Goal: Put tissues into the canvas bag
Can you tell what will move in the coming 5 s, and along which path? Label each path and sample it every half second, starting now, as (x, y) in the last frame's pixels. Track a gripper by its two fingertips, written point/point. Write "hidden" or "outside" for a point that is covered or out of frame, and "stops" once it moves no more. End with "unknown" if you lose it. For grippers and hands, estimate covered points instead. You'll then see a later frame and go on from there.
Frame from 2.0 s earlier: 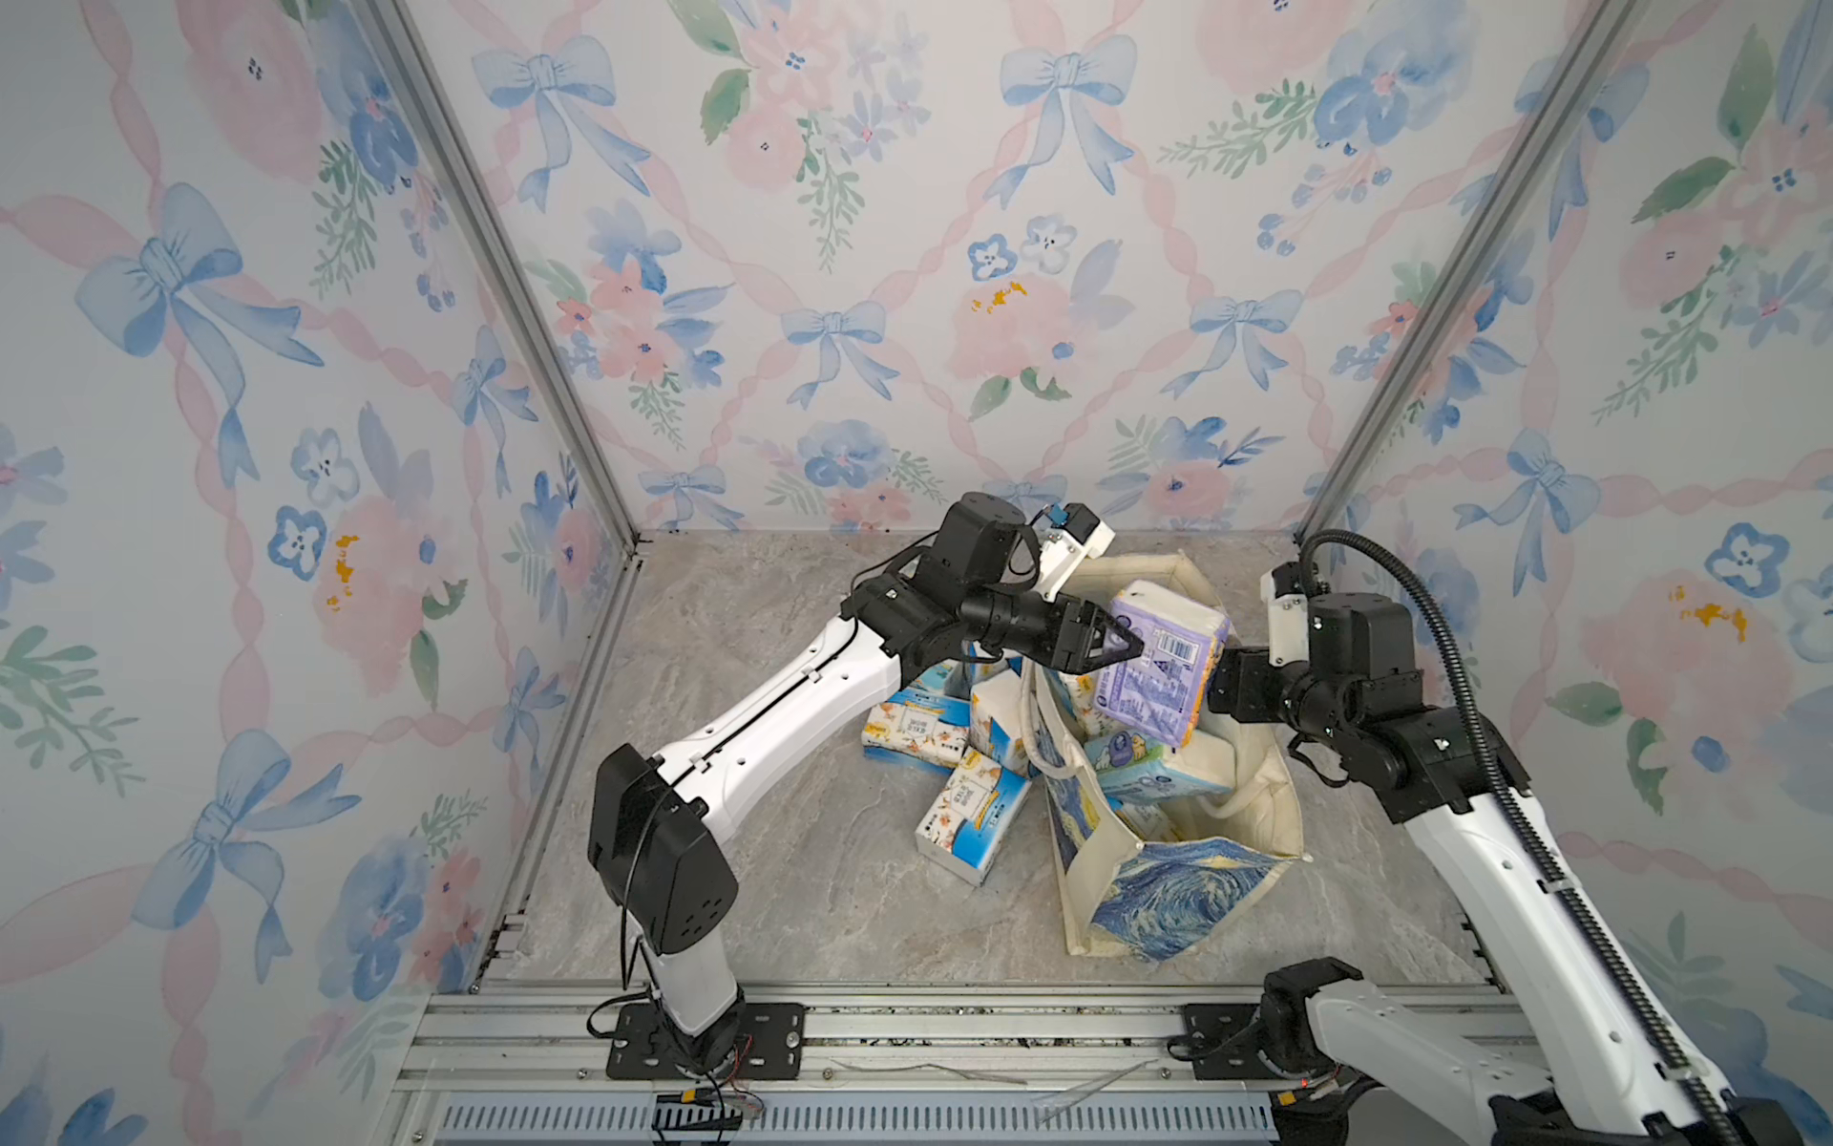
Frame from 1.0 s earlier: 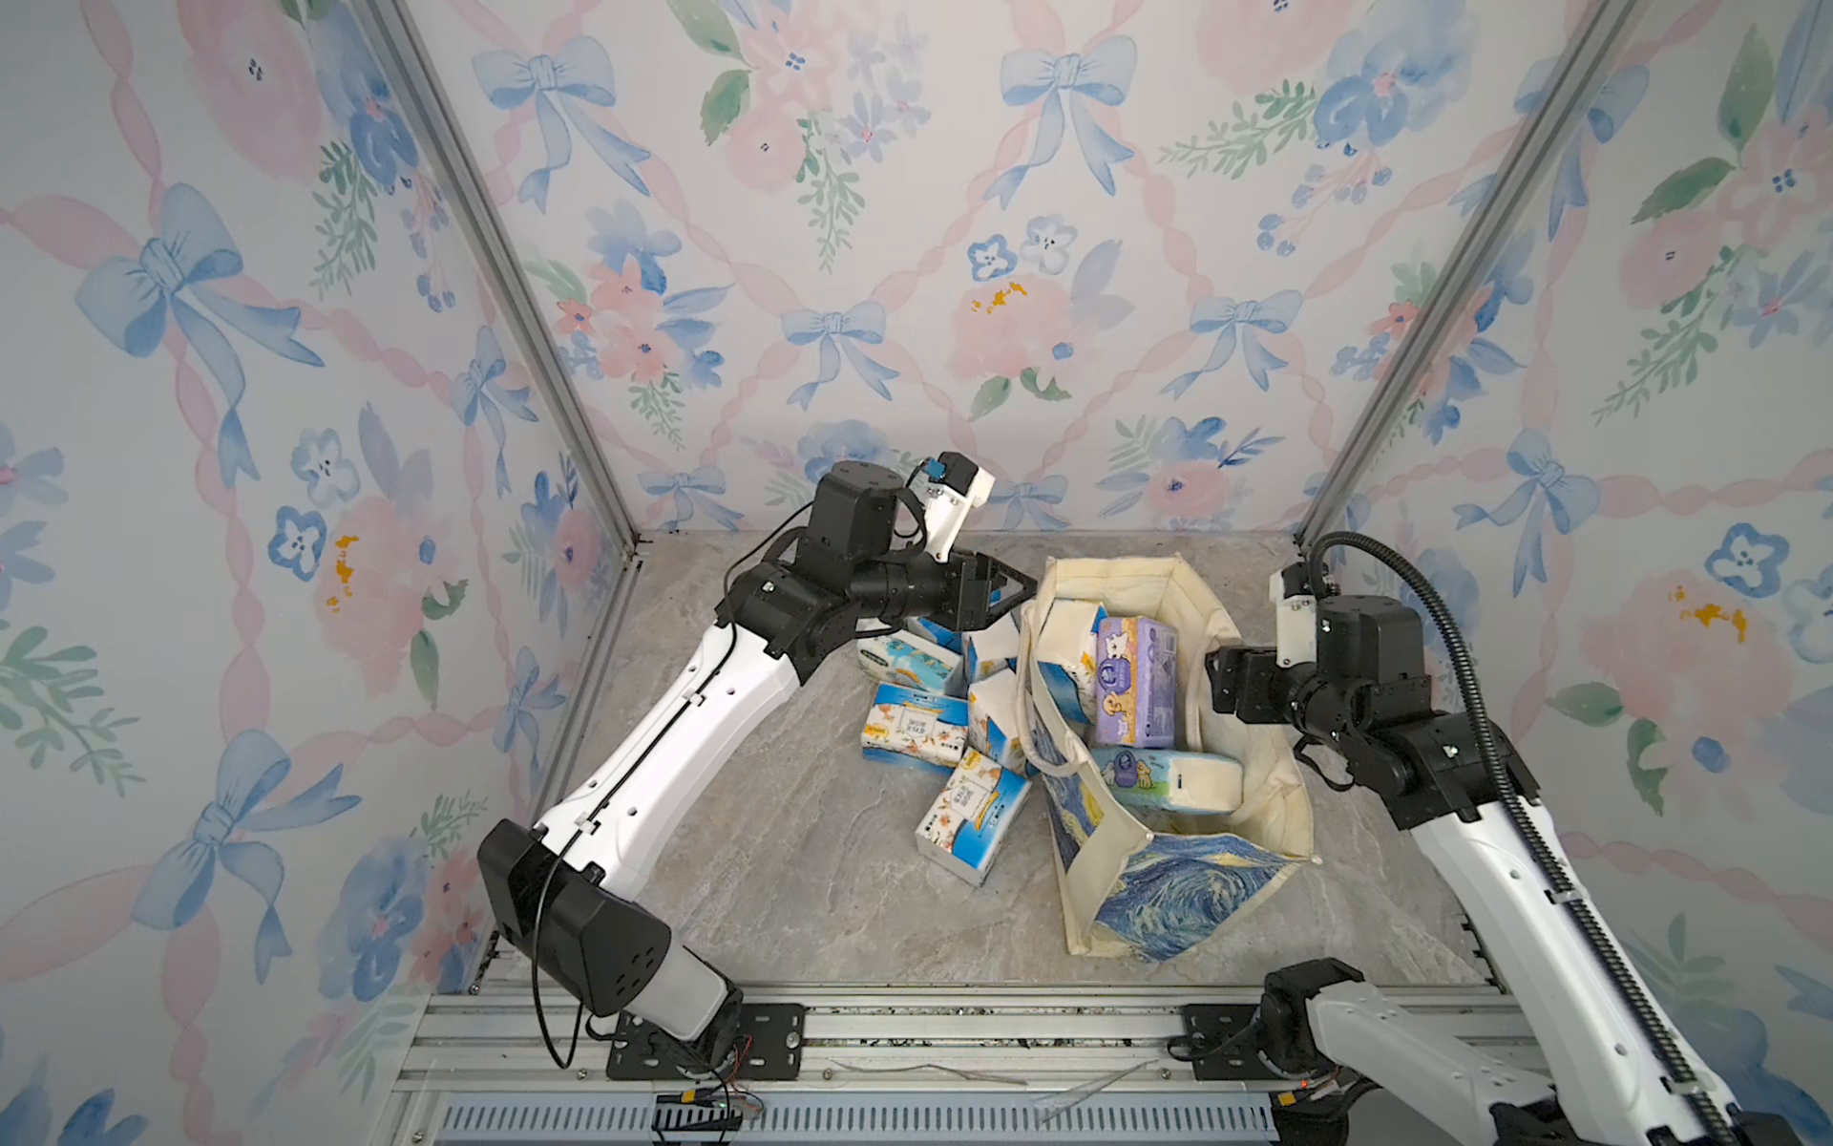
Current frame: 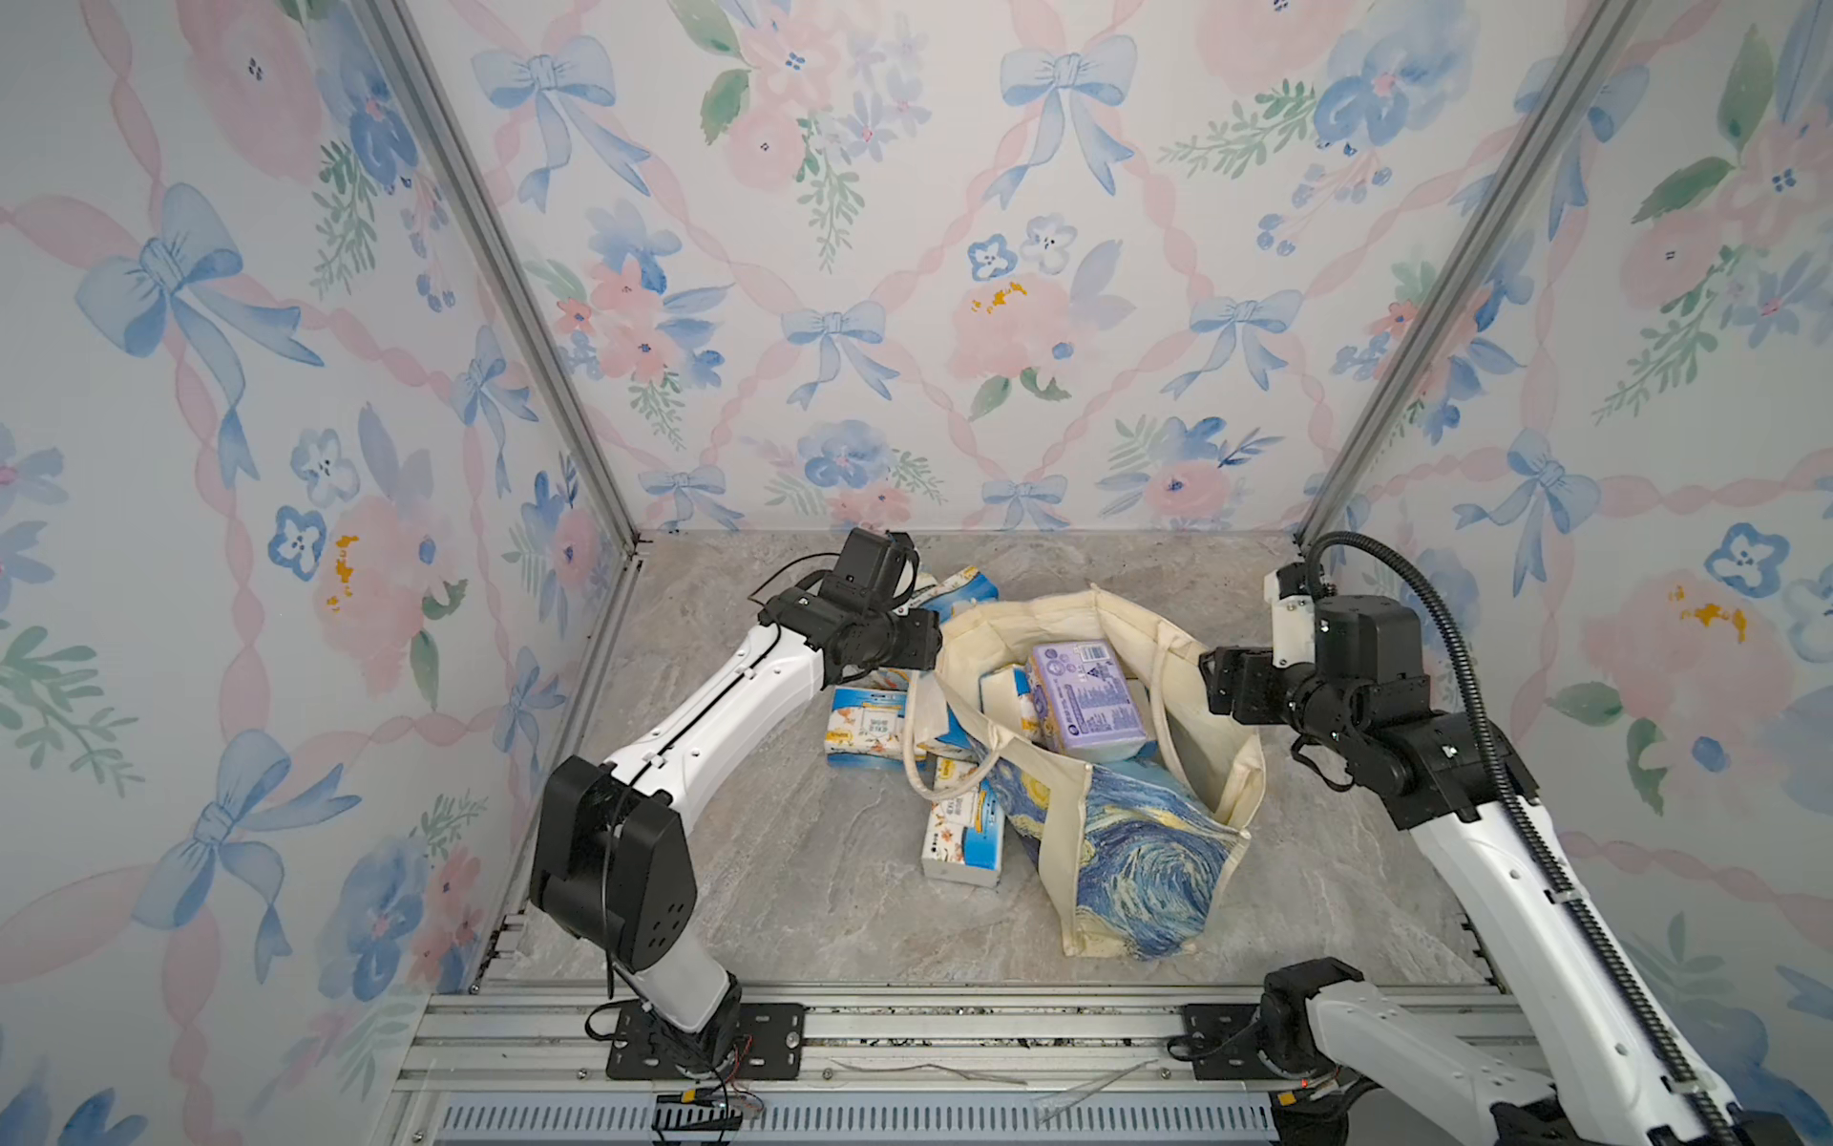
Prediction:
canvas bag with blue swirl print: (1111, 765) (1120, 759) (1141, 750) (1149, 722) (1143, 702) (1143, 702) (1145, 690) stops
purple tissue pack: (1086, 699) (1100, 702) (1129, 709) (1143, 690) (1131, 668) (1131, 668) (1131, 658) stops
robot's left gripper: (901, 641)/(940, 644) (976, 643)/(981, 644) (1060, 615)/(1064, 616) (1084, 582)/(1088, 583) (1065, 566)/(1069, 566) stops
robot's right gripper: (1201, 657)/(1271, 655) (1196, 661)/(1244, 657) (1200, 650)/(1218, 648) (1211, 569)/(1222, 568) (1206, 491)/(1218, 491) (1189, 539)/(1225, 539) (1196, 537)/(1200, 537) (1177, 524)/(1220, 521) (1157, 570)/(1204, 564) (1149, 586)/(1201, 580) (1135, 577)/(1185, 571)

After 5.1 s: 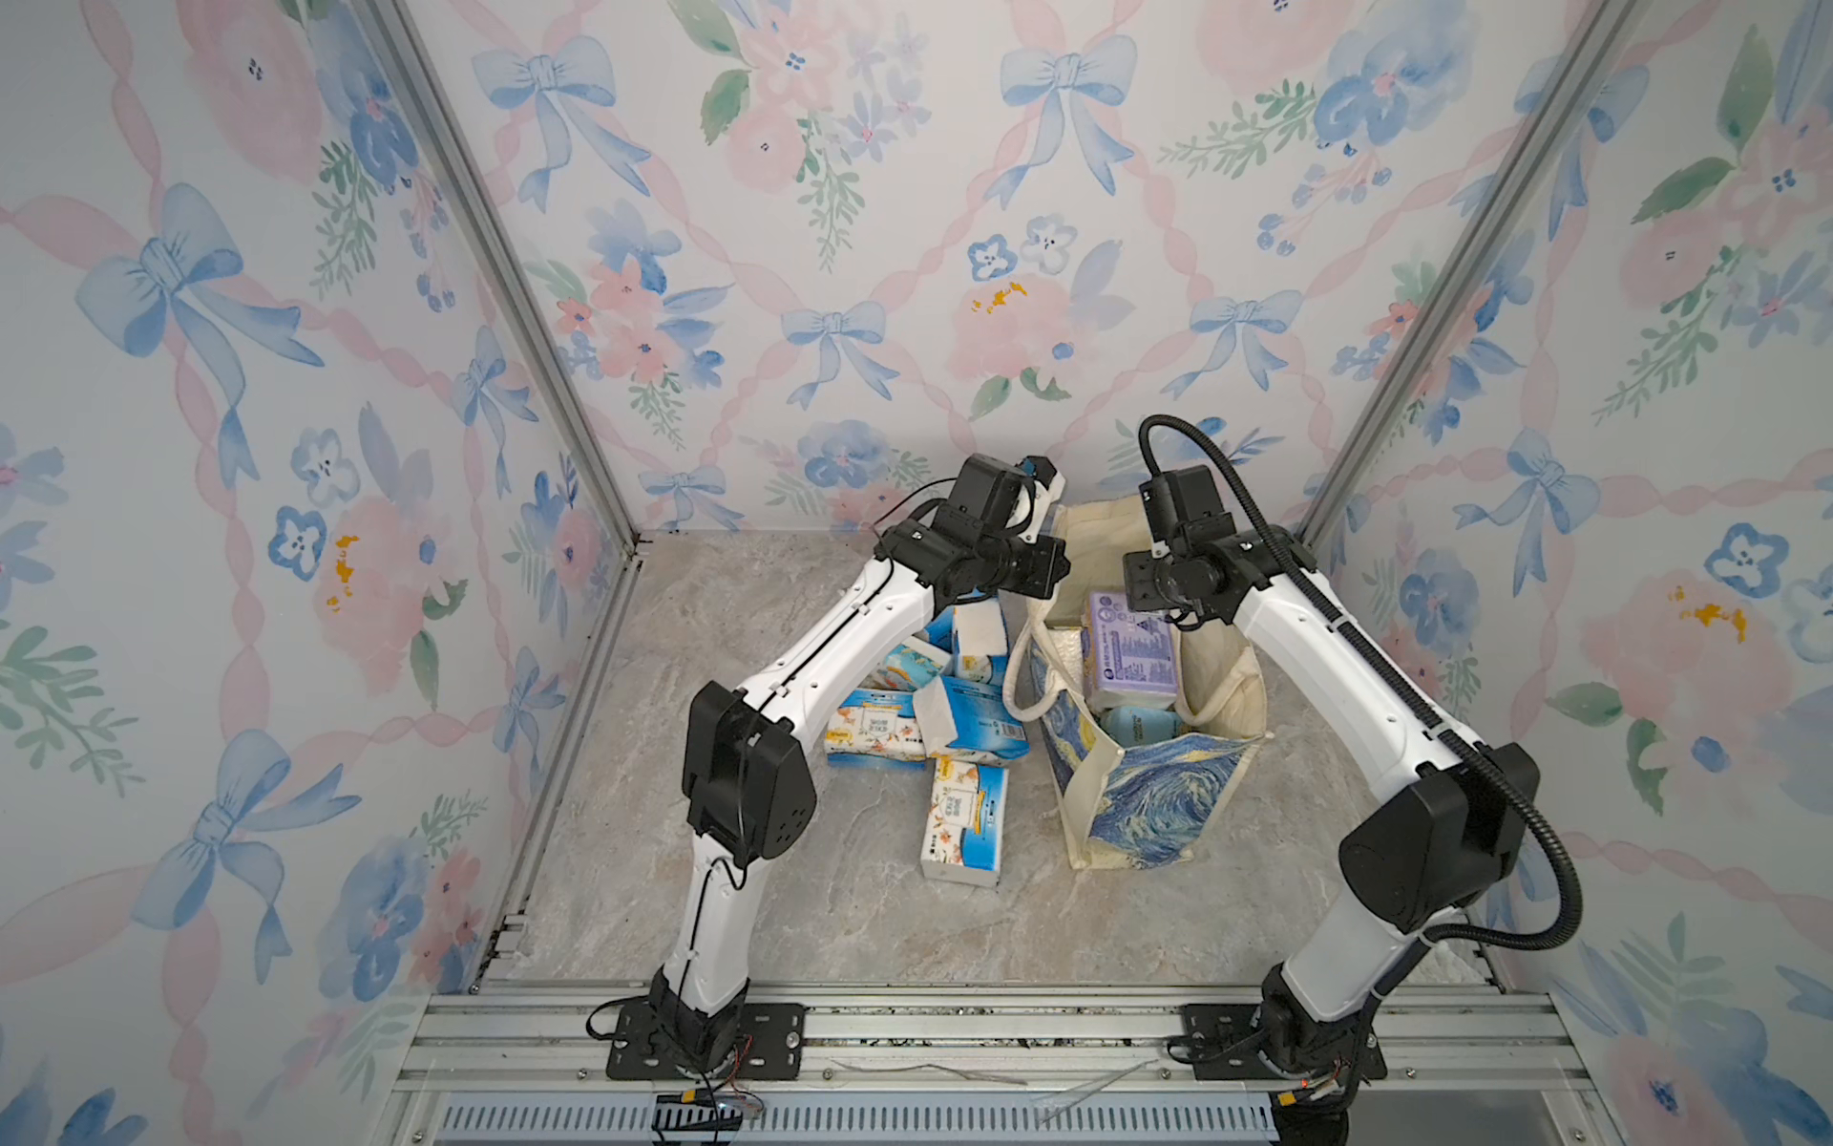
purple tissue pack: (1131, 650) (1129, 650) (1119, 647) (1112, 646) (1103, 652) (1094, 658) (1088, 662) stops
robot's right gripper: (1137, 576)/(1188, 570) (1126, 566)/(1173, 567) (1129, 534)/(1167, 541) (1158, 495)/(1174, 516) (1188, 451)/(1190, 474) (1284, 426)/(1272, 461) (1297, 428)/(1264, 465) (1172, 470)/(1208, 469) (1142, 590)/(1176, 583) (1138, 590)/(1172, 582) (1143, 567)/(1143, 567)

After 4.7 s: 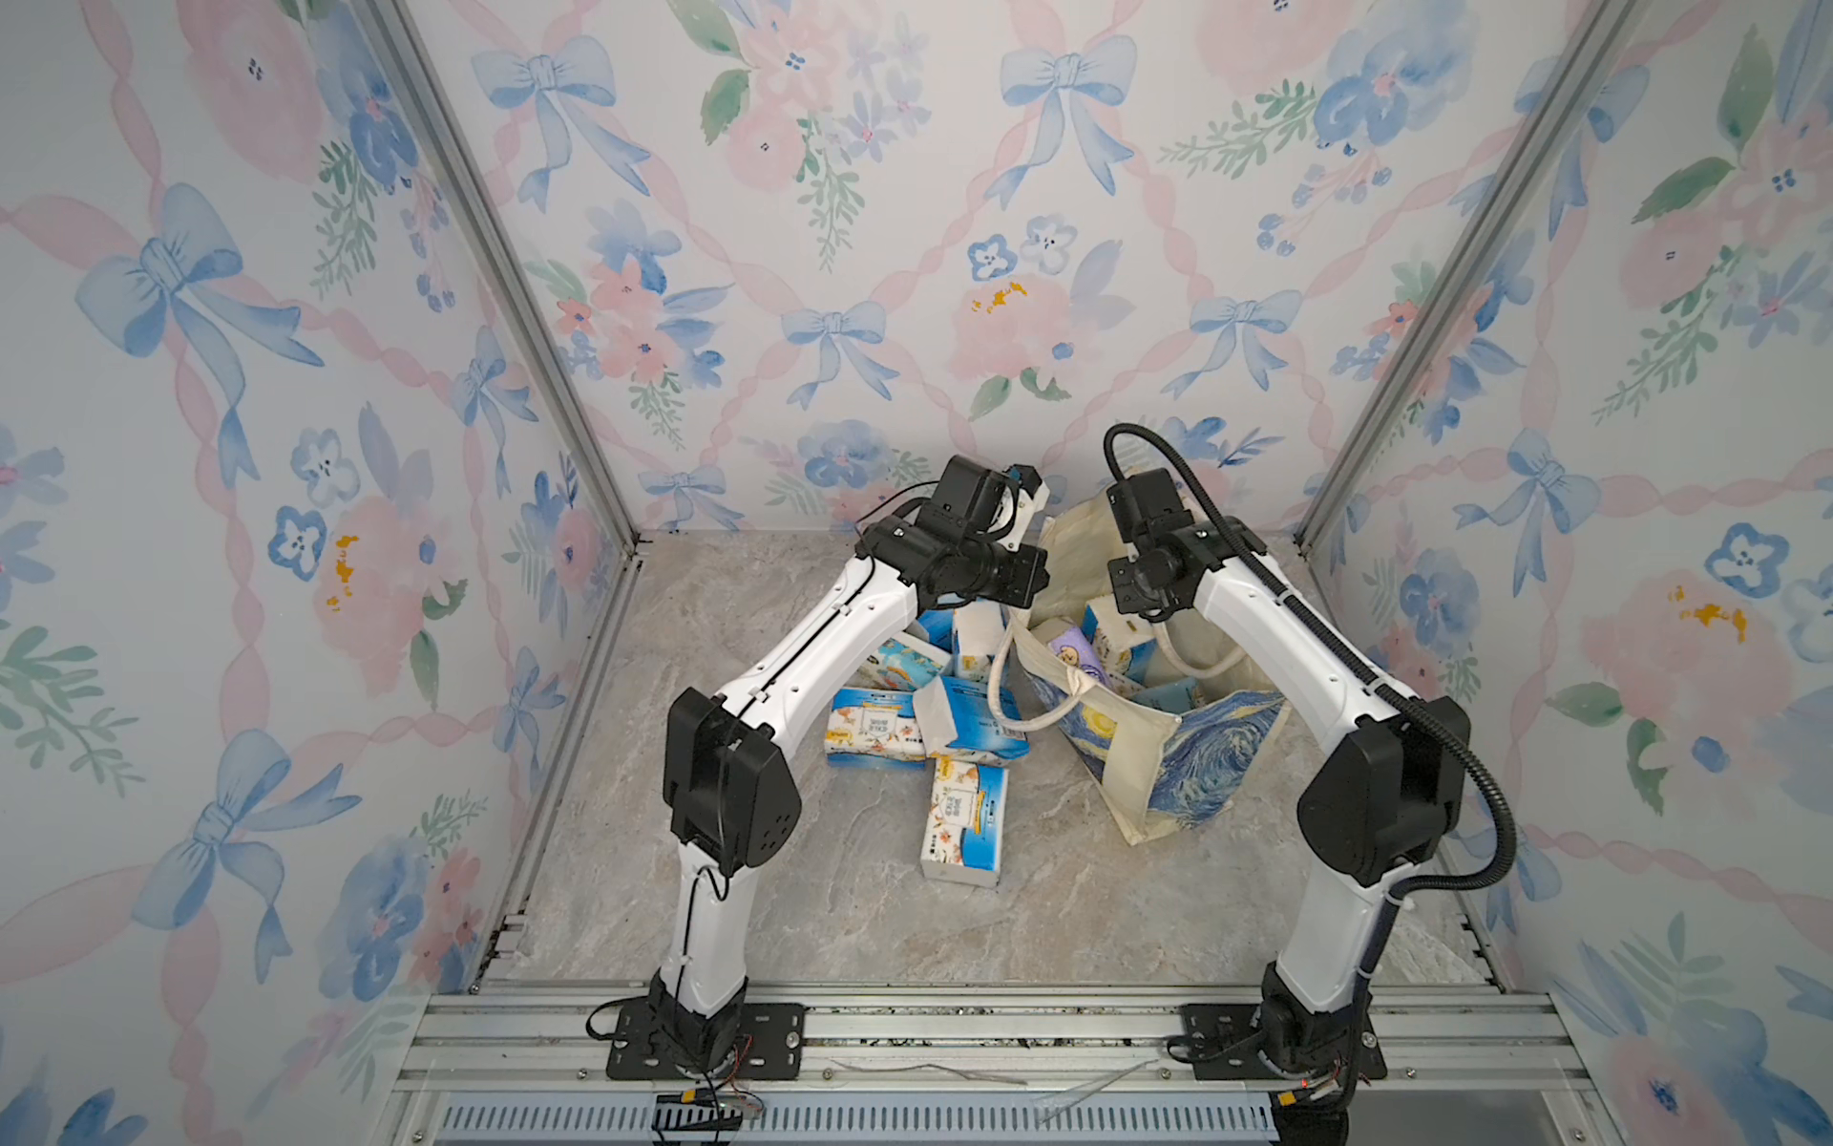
robot's left gripper: (1043, 579)/(1047, 580) (1040, 579)/(1044, 580) (1010, 570)/(1032, 577) (1069, 495)/(1089, 504) (1109, 575)/(1135, 585) (1133, 561)/(1163, 574) (1146, 558)/(1176, 571) (1169, 557)/(1172, 558) (1165, 554)/(1169, 555) (1157, 543)/(1160, 545) (1144, 532)/(1147, 533)
robot's right gripper: (1143, 580)/(1158, 577) (1151, 540)/(1151, 540) (1196, 509)/(1197, 509) (1175, 520)/(1213, 524) (1268, 550)/(1308, 561) (1248, 570)/(1284, 581) (1234, 569)/(1268, 579) (1230, 568)/(1263, 578) (1229, 568)/(1262, 578) (1223, 563)/(1259, 573) (1186, 546)/(1224, 536)

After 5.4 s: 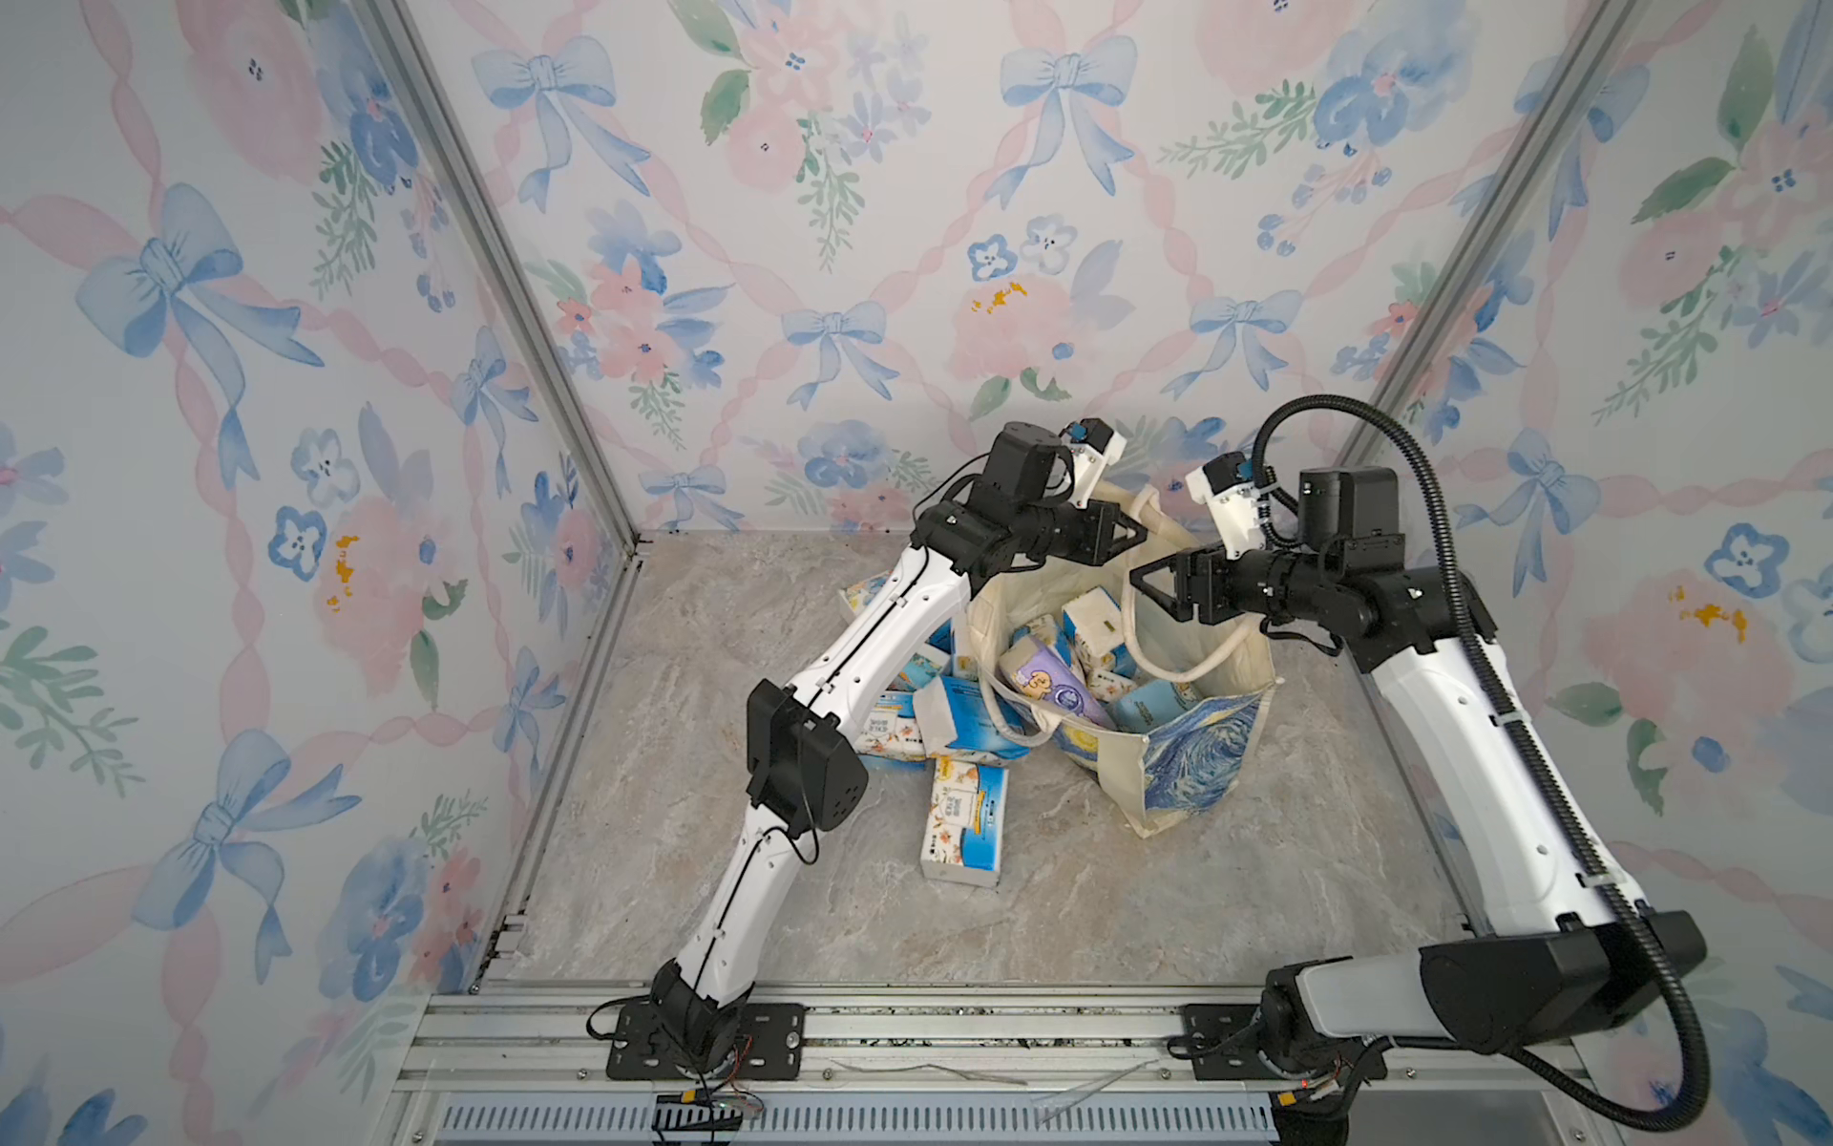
robot's left gripper: (1142, 531)/(1145, 532) (1138, 529)/(1141, 529) (1127, 525)/(1130, 525) (1116, 517)/(1125, 517) (1085, 512)/(1111, 511) (1101, 534)/(1117, 534) (1154, 532)/(1170, 534) (1183, 541)/(1199, 543) (1205, 531)/(1221, 533) (1221, 517)/(1236, 520) (1222, 516)/(1237, 519)
robot's right gripper: (1129, 577)/(1166, 562) (1093, 617)/(1131, 603) (1093, 614)/(1115, 608) (1092, 603)/(1095, 603) (1159, 533)/(1161, 534) (1186, 452)/(1187, 454) (1173, 433)/(1173, 435) (1166, 441)/(1166, 443) (1176, 446)/(1179, 459) (1195, 460)/(1217, 471) (1222, 535)/(1273, 525)

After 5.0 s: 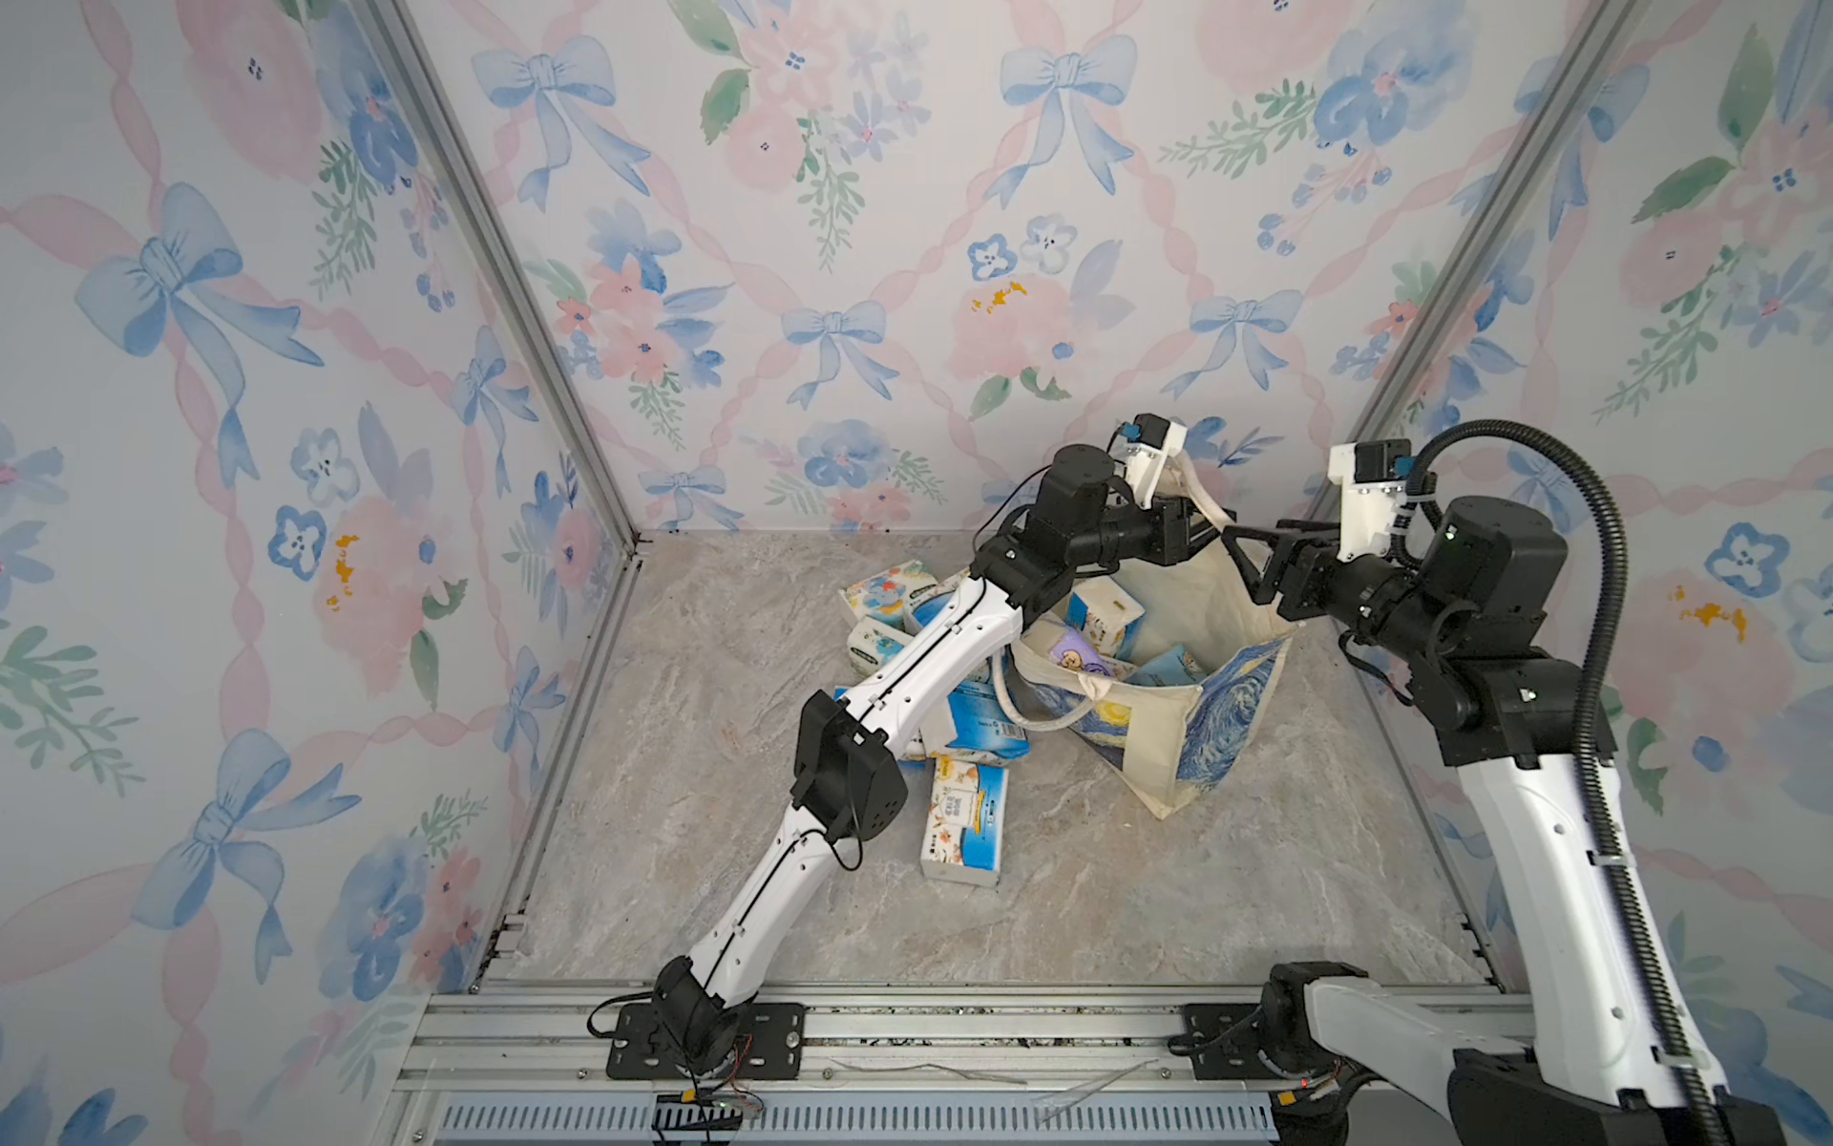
robot's left gripper: (1222, 516)/(1237, 519) (1222, 517)/(1237, 519) (1219, 525)/(1234, 528) (1199, 548)/(1215, 552) (1116, 519)/(1133, 524) (924, 595)/(956, 596) (900, 679)/(941, 672) (904, 703)/(950, 692) (911, 713)/(956, 700) (934, 712)/(971, 702) (944, 720)/(980, 711)
robot's right gripper: (1222, 535)/(1273, 525) (1219, 571)/(1284, 555) (1251, 529)/(1319, 523) (1306, 485)/(1367, 500) (1352, 486)/(1403, 517) (1236, 527)/(1301, 526) (1150, 629)/(1207, 611) (1065, 697)/(1115, 661) (1055, 707)/(1104, 670) (1055, 706)/(1105, 669) (1041, 721)/(1088, 680)

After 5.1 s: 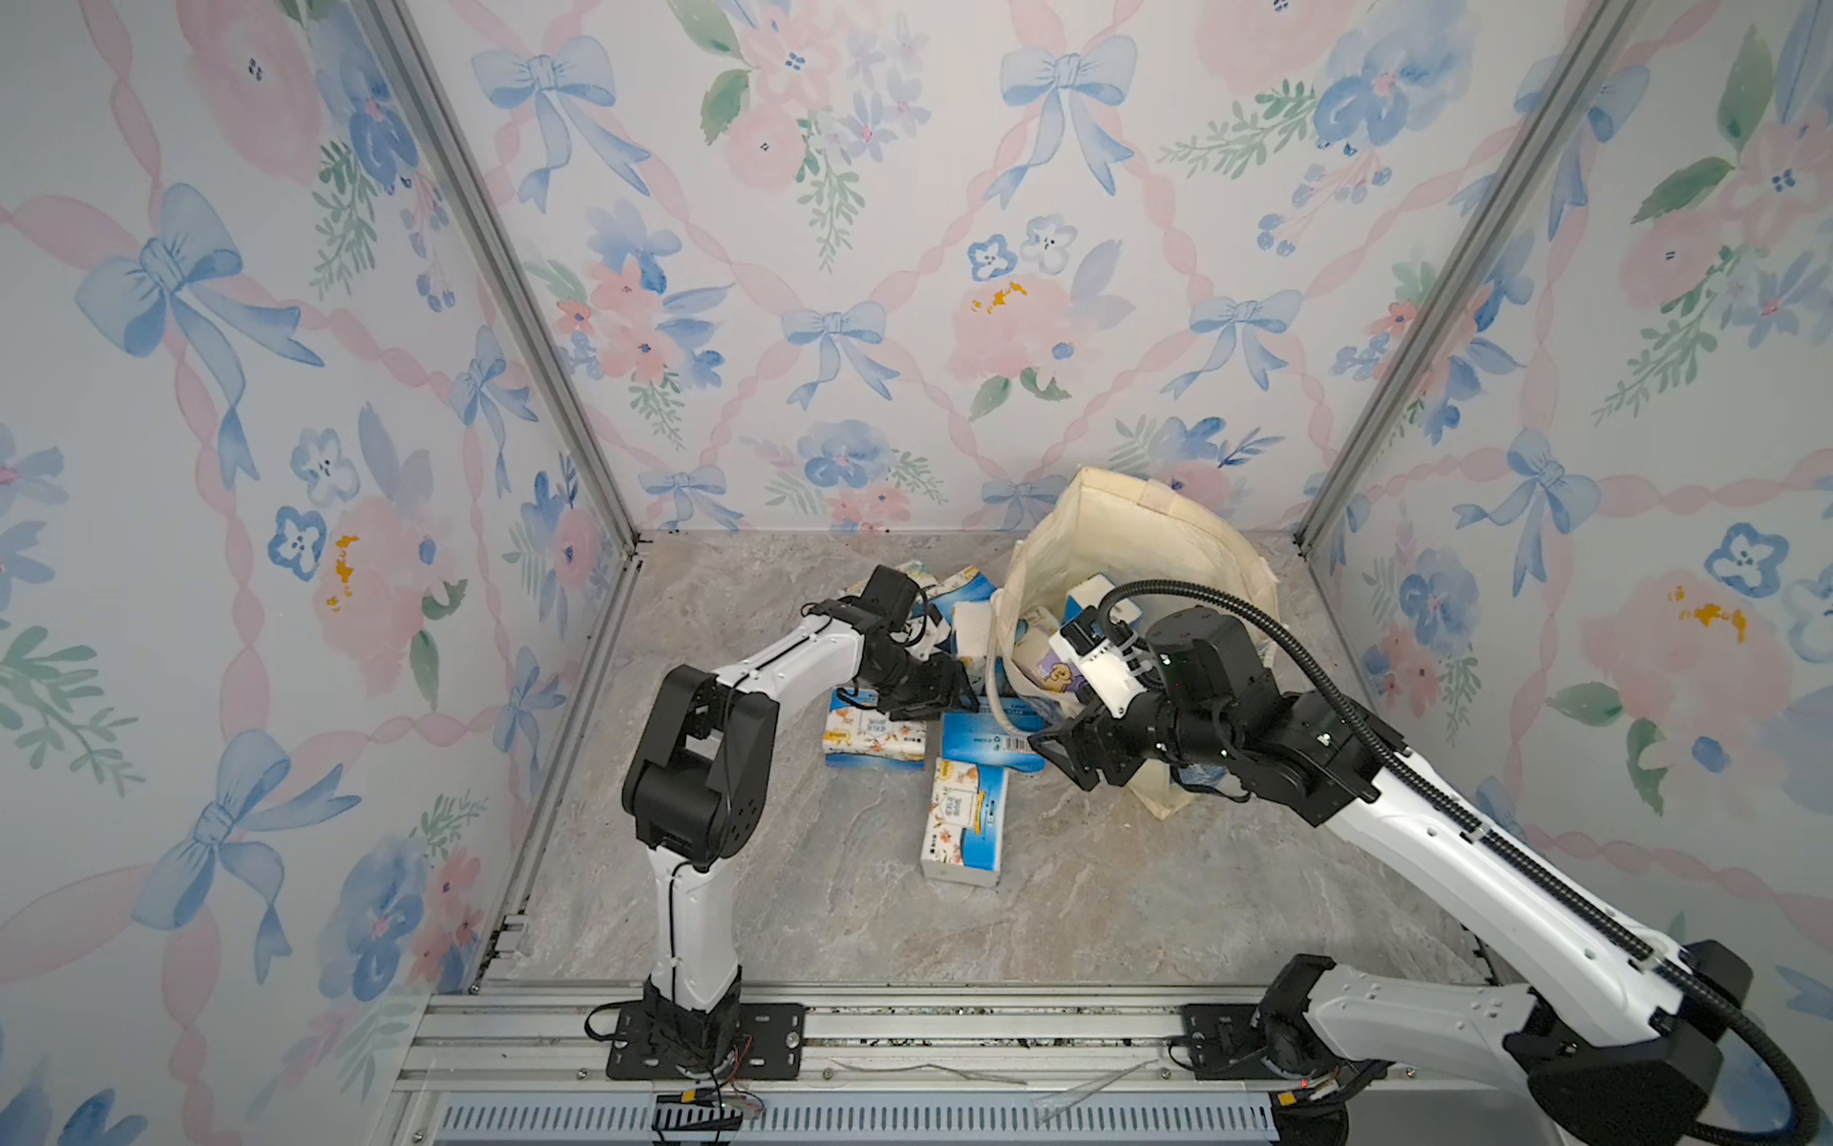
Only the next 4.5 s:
blue, white and orange tissue pack: (965, 819) (965, 819) (967, 821) (969, 823) (971, 825) (971, 825) (945, 769) (986, 606) (1116, 568) (1143, 613)
robot's left gripper: (941, 716)/(977, 708) (918, 667)/(958, 664) (924, 766)/(990, 773) (924, 808)/(996, 822) (936, 810)/(1008, 828) (940, 823)/(1010, 842) (932, 801)/(990, 823) (935, 596)/(1004, 616) (1095, 547)/(1155, 576) (1113, 590)/(1171, 619)
robot's right gripper: (1028, 739)/(1071, 695) (1026, 745)/(1071, 710) (1144, 637)/(1212, 611) (1150, 636)/(1217, 612) (1154, 639)/(1220, 615) (1153, 637)/(1219, 612) (1162, 630)/(1230, 608) (1198, 606)/(1277, 598) (1246, 573)/(1324, 582) (1230, 573)/(1293, 584)

